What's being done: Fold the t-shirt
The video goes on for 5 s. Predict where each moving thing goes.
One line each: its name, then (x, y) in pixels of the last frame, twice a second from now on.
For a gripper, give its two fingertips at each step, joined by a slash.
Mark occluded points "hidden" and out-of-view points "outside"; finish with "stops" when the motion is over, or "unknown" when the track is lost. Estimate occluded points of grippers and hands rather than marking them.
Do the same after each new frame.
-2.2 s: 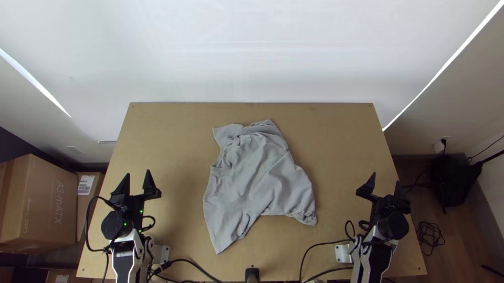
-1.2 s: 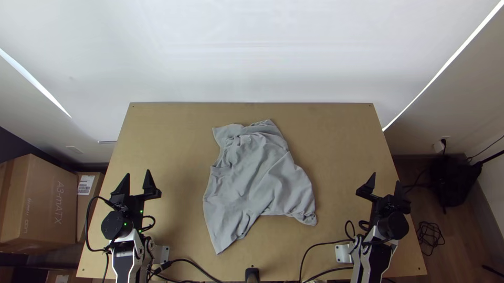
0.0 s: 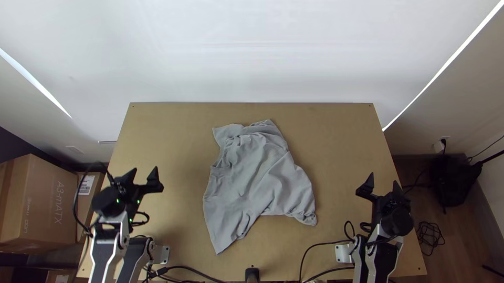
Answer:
grey t-shirt: (255, 180) (255, 180) (255, 180) (255, 180) (256, 180) (257, 179) (264, 170) (272, 168) stops
robot's left gripper: (140, 169)/(163, 168) (174, 172)/(195, 173) (191, 197)/(210, 197) (194, 206)/(213, 209) (197, 205)/(216, 209) (200, 193)/(220, 198) (236, 159)/(258, 166) (290, 159)/(311, 169) (309, 175)/(328, 188) (305, 137)/(325, 149) (252, 108)/(274, 116)
robot's right gripper: (371, 171)/(395, 180) (372, 166)/(396, 177) (352, 173)/(375, 182) (349, 164)/(372, 173) (350, 152)/(374, 159) (352, 151)/(376, 157) (363, 147)/(388, 154) (369, 146)/(394, 154) (363, 144)/(387, 152) (334, 156)/(353, 161) (291, 148)/(310, 142)

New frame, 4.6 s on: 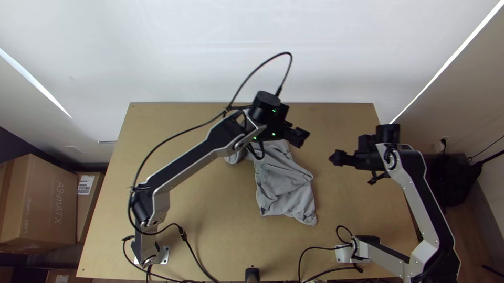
robot's left gripper: (295, 129)/(316, 140) (239, 104)/(261, 110) (199, 105)/(221, 107) (180, 105)/(203, 105) (173, 103)/(196, 103) (171, 103)/(195, 102) (167, 102)/(191, 101) stops
robot's right gripper: (326, 158)/(346, 160) (283, 145)/(302, 137) (256, 147)/(271, 134) (243, 148)/(257, 136) (260, 130)/(276, 119) (242, 152)/(256, 138) (237, 150)/(250, 137) (277, 125)/(294, 115) (303, 134)/(320, 127) (291, 103)/(306, 107) (272, 125)/(287, 129)

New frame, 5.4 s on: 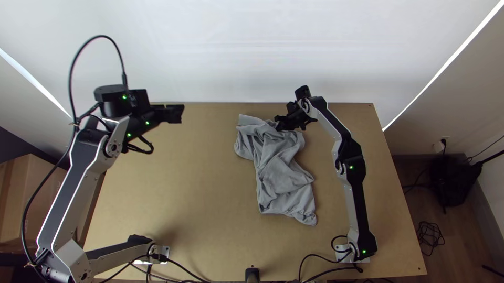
grey t-shirt: (278, 167) (289, 161) (299, 160) stops
robot's left gripper: (168, 107)/(191, 108) (215, 134)/(235, 142) (253, 130)/(270, 136) (270, 126)/(287, 130) (280, 135)/(296, 139) (281, 131)/(298, 135) (276, 130)/(293, 133) (276, 129)/(292, 132) (276, 129)/(292, 132) (283, 128)/(300, 132) (271, 118)/(288, 120)
robot's right gripper: (268, 128)/(282, 130) (301, 103)/(316, 107) (309, 113)/(324, 117) (304, 117)/(320, 119) (302, 116)/(318, 119) (302, 119)/(318, 122) (303, 122)/(320, 125) (305, 117)/(321, 120) (301, 118)/(316, 121) (303, 118)/(319, 121) (309, 116)/(325, 120)

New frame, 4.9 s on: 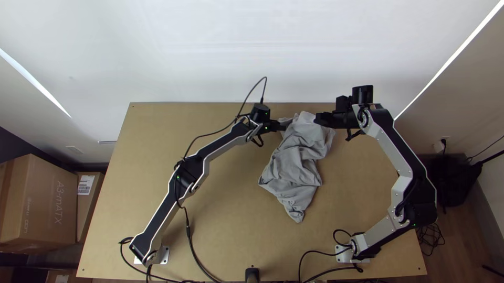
grey t-shirt: (298, 162) (291, 149) (284, 132) (282, 116) (274, 121) (261, 180) (263, 202) (267, 208) (266, 205) (262, 192) (261, 181)
robot's left gripper: (275, 124)/(291, 127) (249, 94)/(267, 94) (203, 74)/(223, 71) (148, 67)/(171, 66) (39, 75)/(71, 76) outside/(21, 119) (116, 148)/(138, 148) (157, 157)/(175, 155) (171, 150)/(188, 146) (177, 132)/(193, 128) (176, 116)/(192, 112)
robot's right gripper: (305, 117)/(321, 121) (326, 108)/(342, 113) (342, 97)/(360, 103) (384, 64)/(407, 70) (454, 62)/(488, 60) (503, 144)/outside (368, 138)/(391, 135) (333, 140)/(351, 141) (313, 131)/(329, 136) (305, 118)/(321, 123) (306, 97)/(322, 102)

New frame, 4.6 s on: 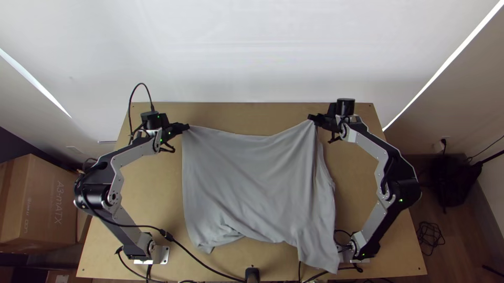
grey t-shirt: (261, 189) (261, 178) (261, 167) (261, 165) (261, 165) (261, 165) (261, 165) (261, 165) (261, 165) (261, 164) (263, 157)
robot's left gripper: (177, 127)/(193, 124) (175, 114)/(191, 110) (164, 103)/(182, 98) (157, 110)/(178, 107) (163, 126)/(183, 123) (164, 134)/(184, 132) (175, 191)/(192, 203) (190, 221)/(204, 236) (193, 216)/(207, 230) (194, 216)/(208, 230) (183, 190)/(200, 199)
robot's right gripper: (305, 114)/(321, 119) (307, 95)/(323, 100) (323, 104)/(341, 112) (340, 132)/(358, 143) (332, 181)/(351, 190) (324, 184)/(342, 192) (325, 183)/(343, 191) (325, 182)/(343, 189) (325, 181)/(343, 188) (326, 180)/(344, 187) (328, 177)/(346, 184)

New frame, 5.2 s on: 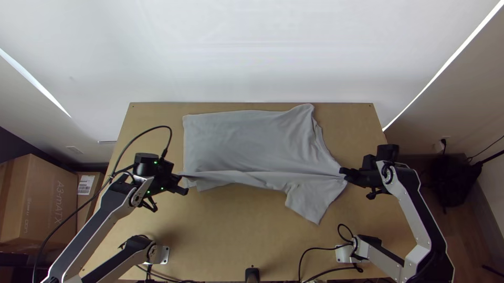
grey t-shirt: (264, 155) (257, 135) (252, 100) (255, 89) (265, 130) (274, 201) (272, 223) (269, 219) (262, 201) (258, 185) (259, 176)
robot's left gripper: (173, 175)/(192, 184) (152, 138)/(176, 144) (114, 82)/(145, 83) (63, 35)/(103, 33) outside (78, 137)/(110, 139) (148, 176)/(170, 178) (161, 161)/(181, 162) (168, 146)/(187, 145) (167, 124)/(185, 122) (168, 110)/(185, 107)
robot's right gripper: (336, 173)/(355, 181) (342, 131)/(363, 136) (363, 64)/(389, 68) (411, 11)/(443, 18) outside (414, 114)/(442, 113) (338, 156)/(359, 156) (321, 145)/(340, 148) (312, 120)/(329, 124) (311, 107)/(328, 110) (309, 93)/(326, 96)

